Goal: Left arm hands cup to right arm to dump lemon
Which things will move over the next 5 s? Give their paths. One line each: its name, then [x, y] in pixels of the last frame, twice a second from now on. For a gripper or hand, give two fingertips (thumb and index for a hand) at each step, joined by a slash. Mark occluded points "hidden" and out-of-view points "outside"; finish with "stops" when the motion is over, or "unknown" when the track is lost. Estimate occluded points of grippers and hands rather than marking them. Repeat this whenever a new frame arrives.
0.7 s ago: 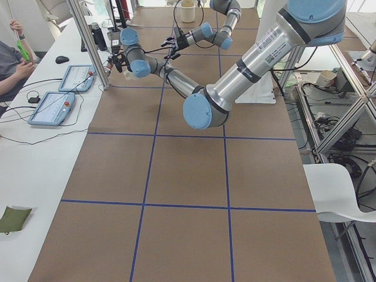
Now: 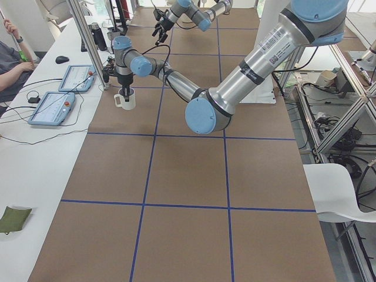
white mug: [126, 99] [140, 119] [153, 139] [170, 154] [172, 161] [174, 162] [174, 162] [174, 162] hidden hidden hidden
human hand on the right: [9, 28]/[5, 22] [10, 29]/[6, 24] [10, 31]/[6, 25] [7, 31]/[2, 24] [9, 28]/[6, 22] [12, 25]/[11, 20] stops
robot's left gripper: [127, 102]/[127, 102] [131, 125]/[132, 124] [153, 143]/[153, 142] [171, 158]/[171, 157] [173, 165]/[173, 164] [176, 166]/[175, 165] [177, 167]/[174, 156] [165, 166]/[166, 150] [143, 186]/[150, 169] [136, 204]/[145, 185] [138, 205]/[146, 185]
robot's right gripper: [154, 43]/[152, 35] [158, 25]/[156, 18] [171, 19]/[168, 12] [181, 16]/[178, 10] [183, 17]/[181, 10] [183, 17]/[181, 11] [183, 17]/[181, 11] [183, 16]/[181, 9] [184, 9]/[182, 4] [185, 6]/[183, 1] [188, 7]/[188, 2]

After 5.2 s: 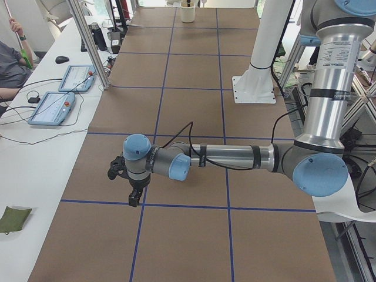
human hand on the right: [12, 25]/[10, 20] [12, 25]/[9, 20] [11, 26]/[9, 21] [12, 26]/[9, 21] [16, 26]/[13, 21] [19, 26]/[17, 22] [16, 43]/[13, 39] [15, 57]/[10, 53] [18, 58]/[14, 55] [22, 59]/[19, 57] [21, 56]/[17, 54]
robot's left gripper: [137, 204]/[146, 184] [136, 205]/[145, 186] [140, 204]/[147, 185] [140, 202]/[147, 183] [141, 200]/[148, 181] [149, 200]/[155, 181] [151, 201]/[157, 182] stops

